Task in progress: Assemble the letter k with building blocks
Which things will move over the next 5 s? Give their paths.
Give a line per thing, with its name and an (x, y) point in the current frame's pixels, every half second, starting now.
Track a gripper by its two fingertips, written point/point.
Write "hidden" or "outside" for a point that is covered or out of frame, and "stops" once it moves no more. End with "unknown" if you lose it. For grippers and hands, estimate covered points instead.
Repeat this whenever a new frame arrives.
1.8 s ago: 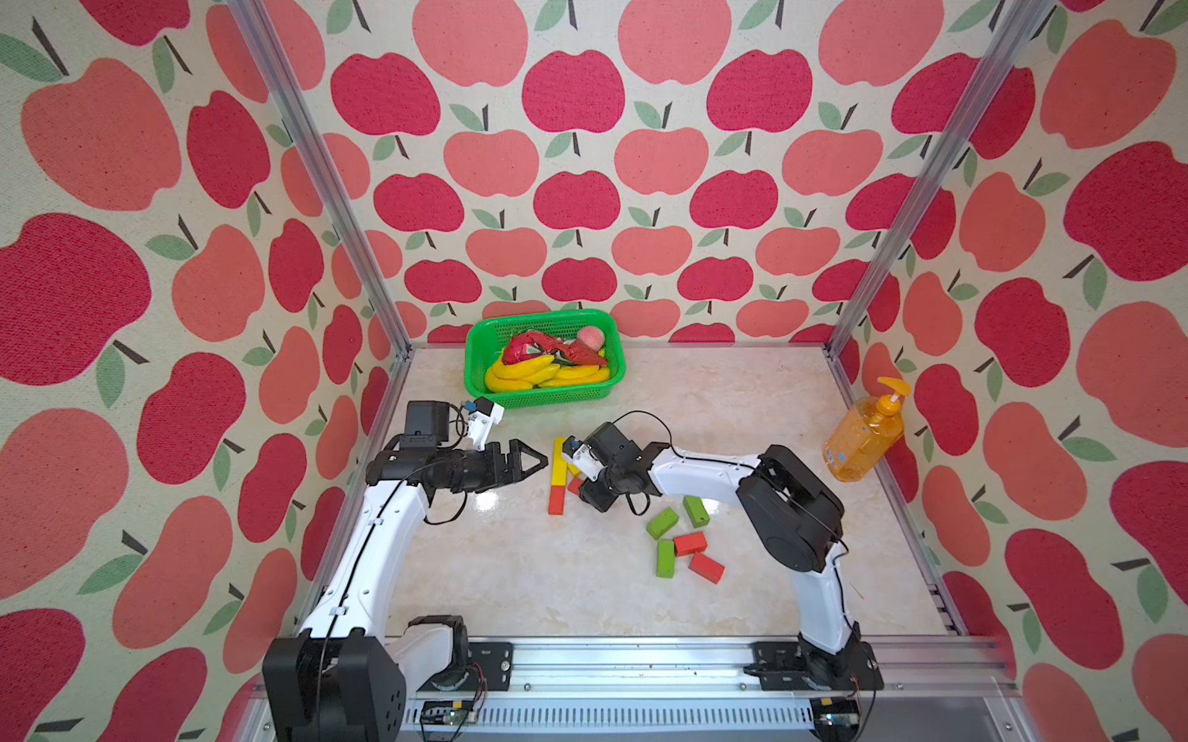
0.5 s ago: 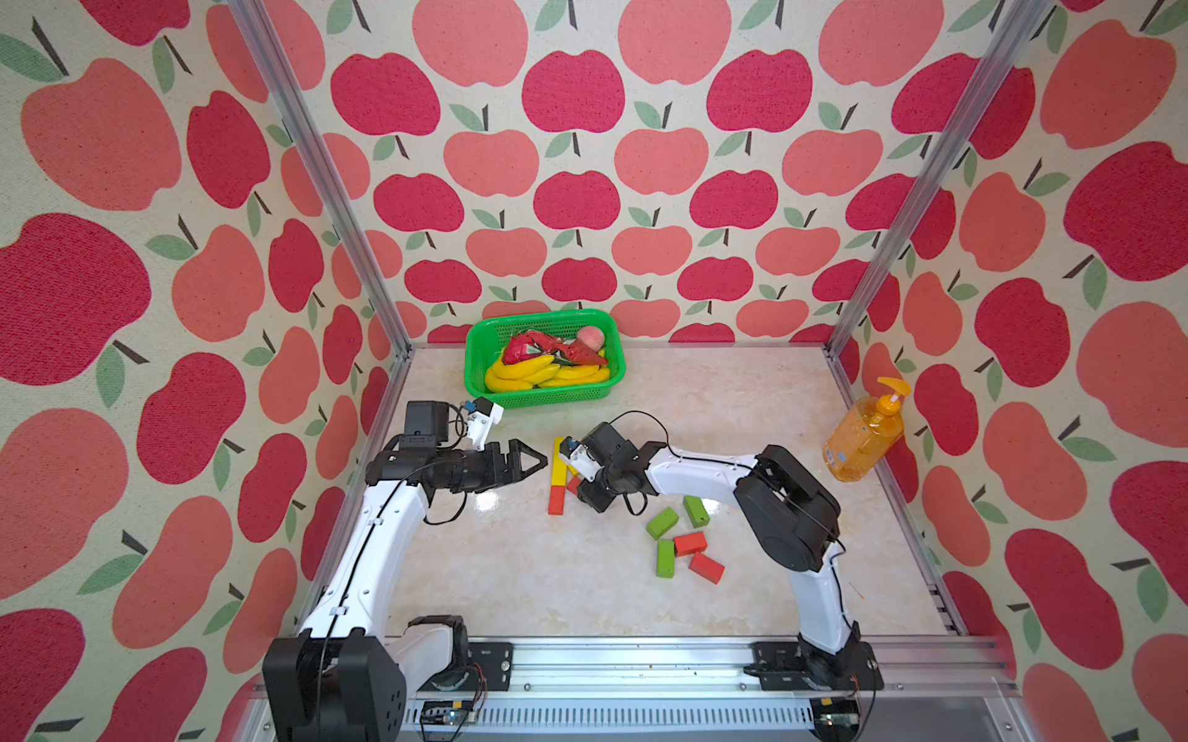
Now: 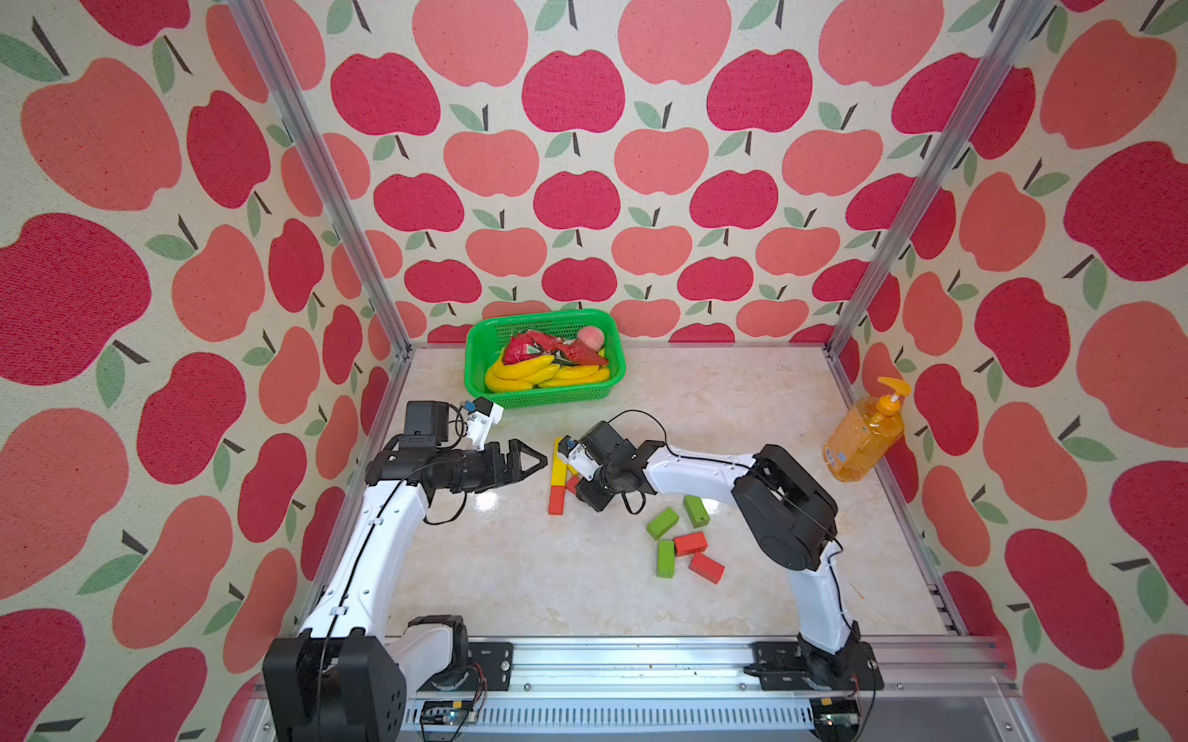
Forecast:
robot's left gripper: (516, 471)/(545, 461) (518, 472)/(546, 462) (527, 478)/(557, 475) (588, 496)/(623, 526) (643, 488)/(669, 514) (646, 484)/(670, 508) (650, 495)/(673, 516) (655, 504)/(678, 527) (654, 515)/(676, 539) (651, 516)/(661, 527) (633, 485)/(645, 492)
robot's right gripper: (578, 498)/(588, 486) (577, 505)/(595, 484) (619, 458)/(653, 442) (674, 452)/(711, 464) (687, 454)/(719, 471) stops

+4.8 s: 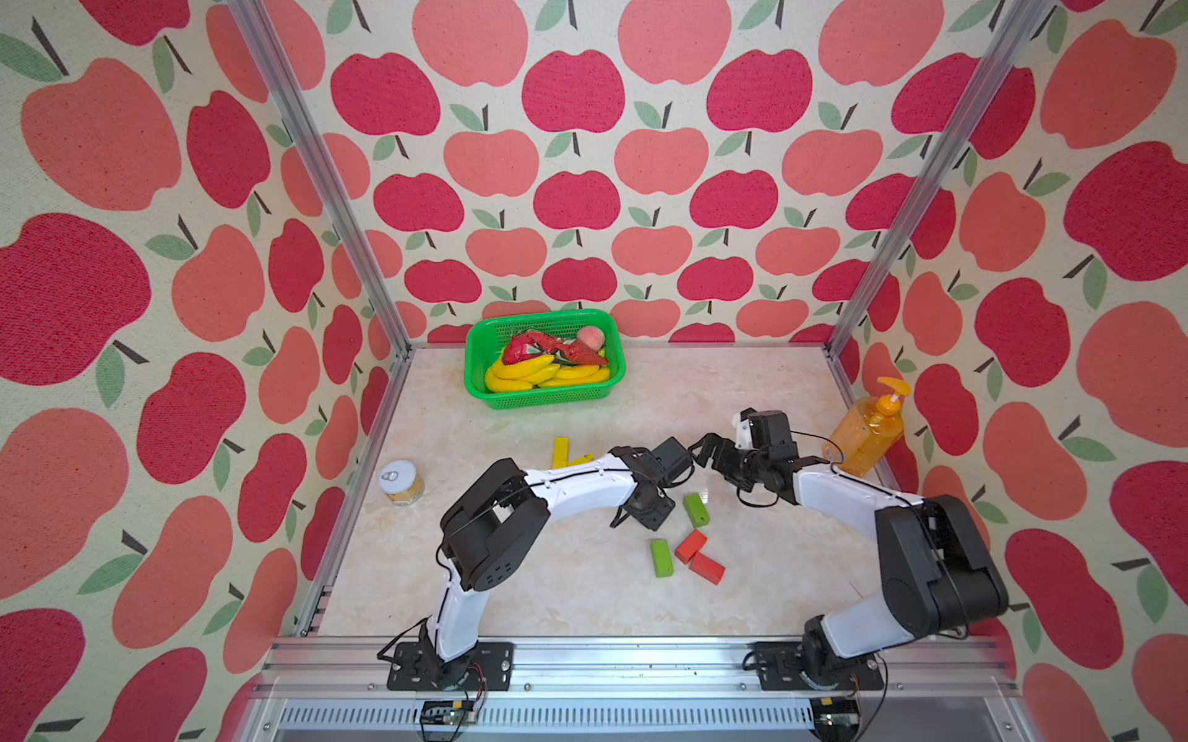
robot's left gripper: (643, 507)/(654, 516) (635, 440)/(649, 444) (626, 453)/(639, 453) (623, 453)/(636, 452) (629, 450)/(642, 450) (630, 449)/(644, 449) (627, 451)/(646, 450) (628, 451)/(651, 452) (629, 439)/(674, 445) (617, 470)/(661, 477) (618, 545)/(665, 540)

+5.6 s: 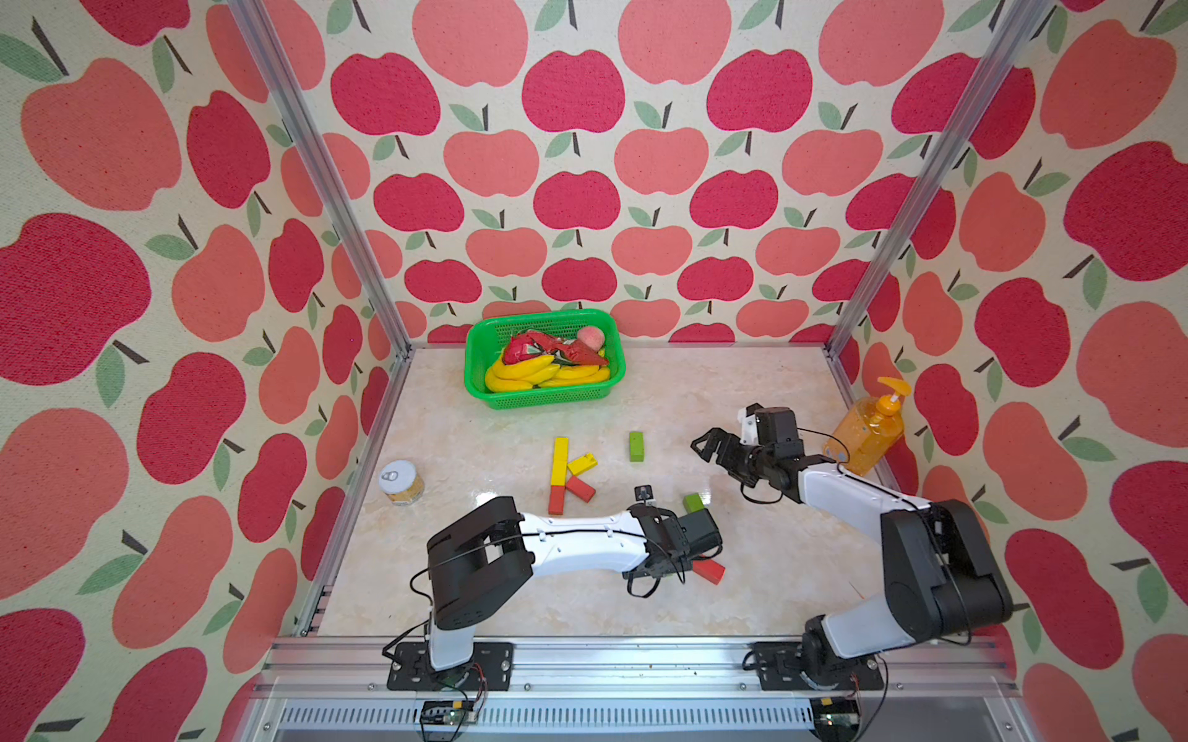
robot's left gripper: (636, 559)/(674, 553) (643, 560)/(676, 555) (643, 561)/(669, 558) (643, 558)/(658, 557) (639, 502)/(654, 501) (633, 485)/(647, 485) (628, 484)/(642, 483) (633, 479)/(646, 478) stops
robot's right gripper: (693, 444)/(723, 463) (693, 444)/(723, 463) (693, 444)/(723, 463) (693, 444)/(723, 463) (693, 444)/(722, 463) (683, 445)/(708, 465) (681, 457)/(702, 478) (677, 463)/(694, 487) stops

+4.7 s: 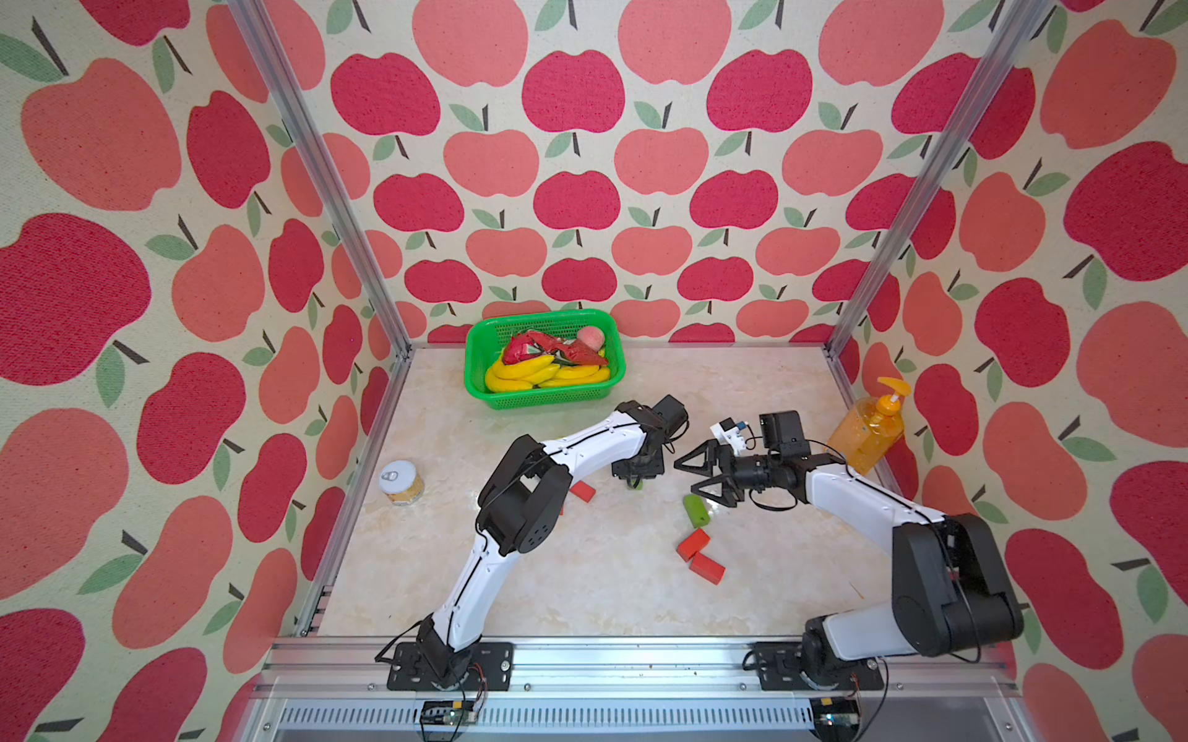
robot's left gripper: (628, 473)/(642, 473) (631, 471)/(645, 471) (631, 471)/(644, 471) (631, 470)/(645, 470) (631, 473)/(650, 472) (631, 473)/(650, 472) (628, 471)/(653, 471) (634, 468)/(654, 468) (636, 497)/(637, 497) (637, 500)/(639, 500) (640, 491)/(643, 491)

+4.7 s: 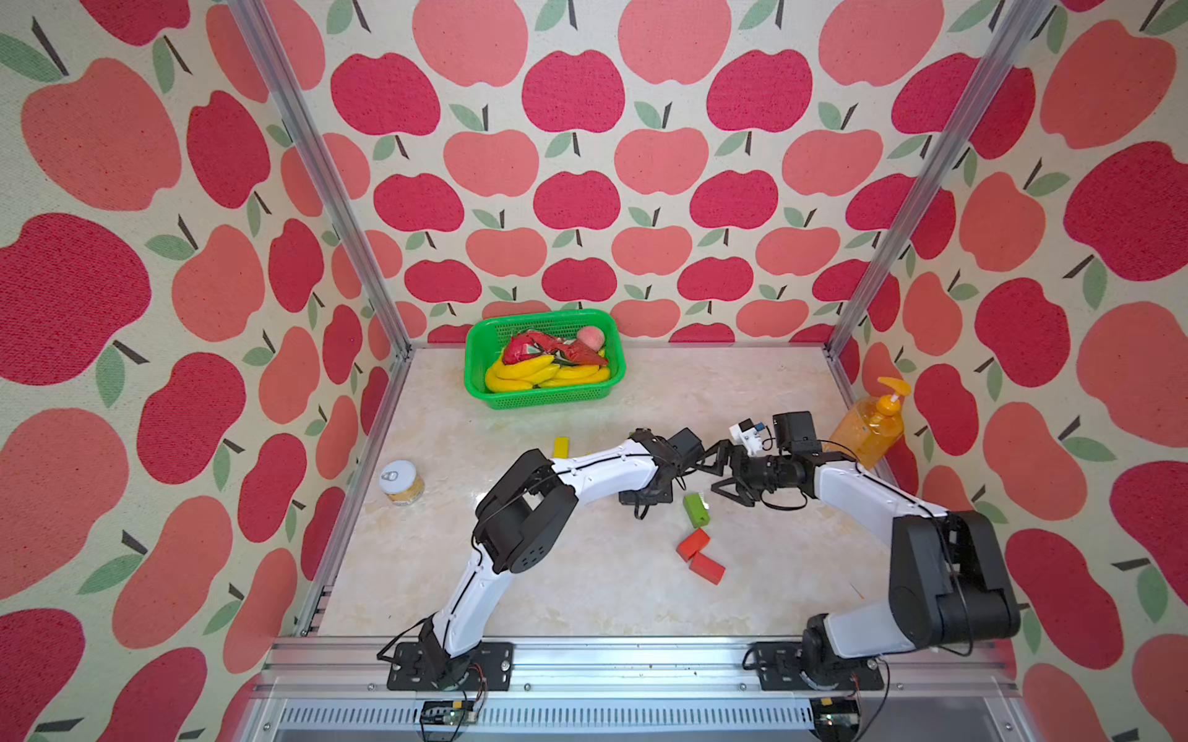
robot's left gripper: (638, 495)/(641, 495) (641, 489)/(644, 489) (643, 488)/(646, 488) (659, 507)/(682, 510) (680, 505)/(705, 504) (684, 515)/(708, 512) (670, 511)/(684, 511) (635, 505)/(650, 504) stops
robot's right gripper: (691, 464)/(712, 488) (691, 463)/(711, 487) (691, 463)/(711, 487) (704, 459)/(726, 483) (758, 455)/(774, 488) (758, 450)/(769, 482) (753, 450)/(764, 481) (698, 466)/(712, 496) stops

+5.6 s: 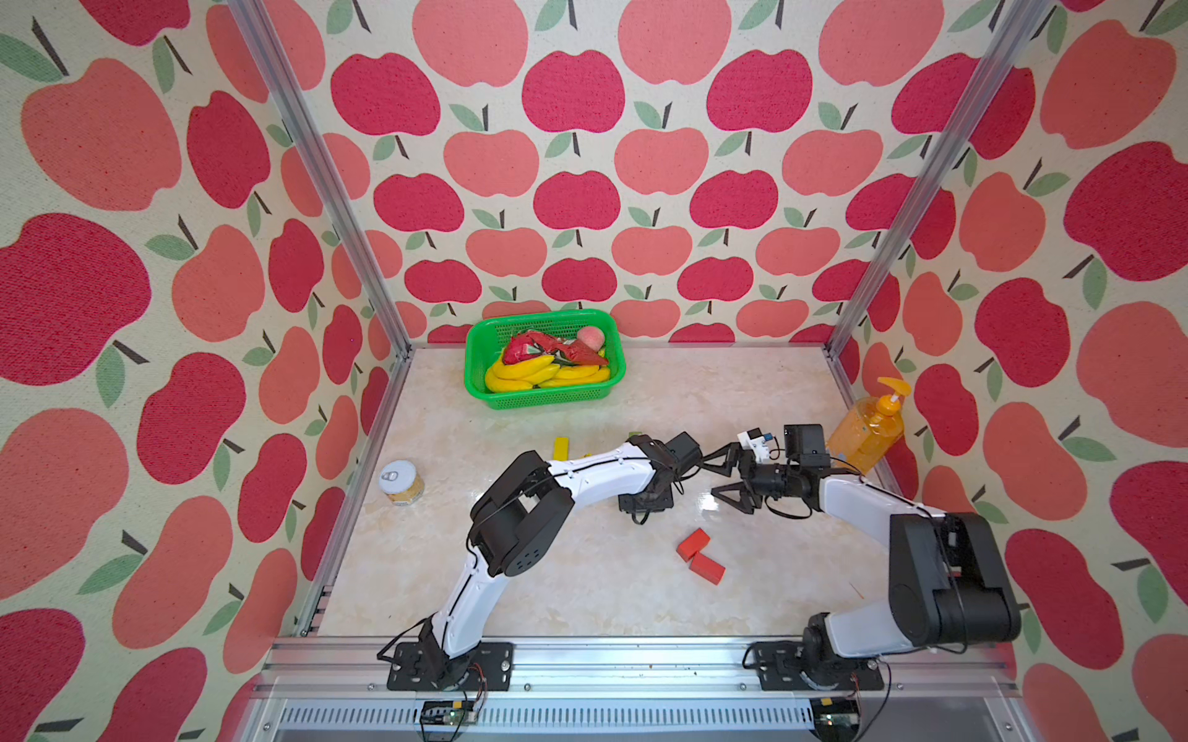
red block: (692, 544) (692, 544) (692, 544) (692, 544) (692, 544) hidden (692, 544) (691, 543) (690, 542) (684, 523) (678, 503)
robot's left gripper: (634, 504)/(648, 503) (636, 501)/(649, 500) (632, 501)/(659, 500) (632, 491)/(663, 492) (647, 483)/(690, 514) (683, 530)/(707, 571) (693, 521)/(718, 558) (689, 523)/(710, 551) (688, 524)/(702, 539) (685, 523)/(695, 534) (687, 466)/(698, 476)
robot's right gripper: (697, 463)/(712, 492) (697, 463)/(712, 491) (697, 463)/(712, 491) (697, 463)/(712, 491) (707, 459)/(722, 487) (715, 455)/(729, 484) (717, 454)/(731, 483) (721, 453)/(734, 483) (724, 452)/(736, 483) (729, 455)/(741, 487) (735, 451)/(744, 483)

